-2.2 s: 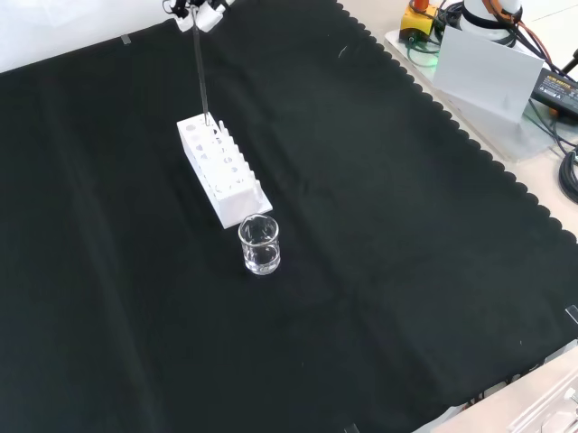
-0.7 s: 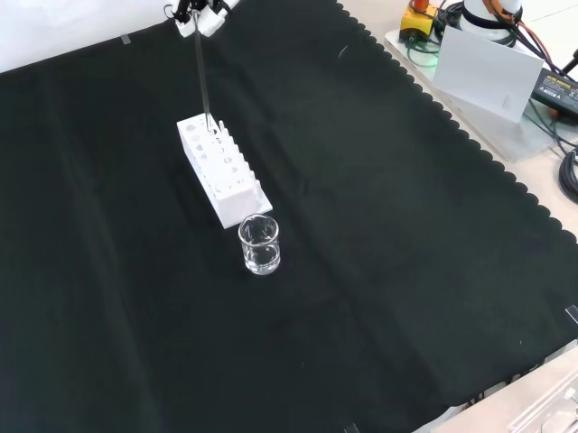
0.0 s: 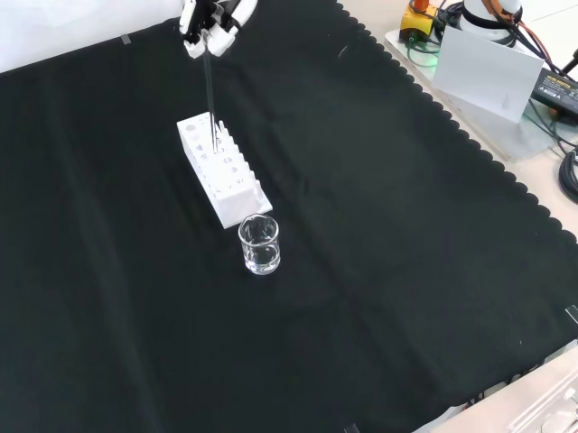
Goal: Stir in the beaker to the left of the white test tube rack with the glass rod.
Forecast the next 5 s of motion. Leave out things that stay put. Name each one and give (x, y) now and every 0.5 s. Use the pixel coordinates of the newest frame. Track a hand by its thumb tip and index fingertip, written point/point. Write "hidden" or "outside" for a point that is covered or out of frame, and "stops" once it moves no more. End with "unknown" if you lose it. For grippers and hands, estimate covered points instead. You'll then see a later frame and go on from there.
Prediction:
glass rod: (210, 94) (218, 107) (232, 118) (247, 122) (260, 128) (261, 137) (252, 155) (244, 170) (247, 181) (252, 193) (257, 204)
five-fingered robot hand: (214, 51)/(198, 52) (224, 63)/(207, 66) (240, 71)/(223, 76) (256, 74)/(239, 79) (269, 80)/(252, 86) (270, 89)/(253, 95) (257, 107)/(240, 114) (248, 123)/(232, 131) (249, 139)/(233, 147) (253, 154)/(237, 163) (256, 170)/(241, 179)

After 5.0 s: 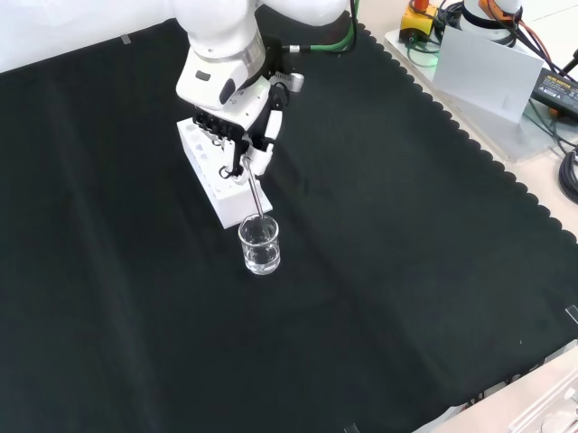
glass rod: (257, 204) (249, 210) (241, 216) (238, 207) (251, 203) (245, 213) (238, 213) (247, 206) (259, 206) (252, 217) (244, 209)
five-fingered robot hand: (256, 170)/(241, 179) (247, 175)/(232, 184) (238, 180)/(222, 189) (232, 170)/(217, 179) (247, 166)/(231, 175) (241, 177)/(225, 187) (233, 177)/(218, 186) (244, 169)/(229, 178) (259, 172)/(243, 181) (250, 183)/(234, 192) (241, 173)/(225, 183)

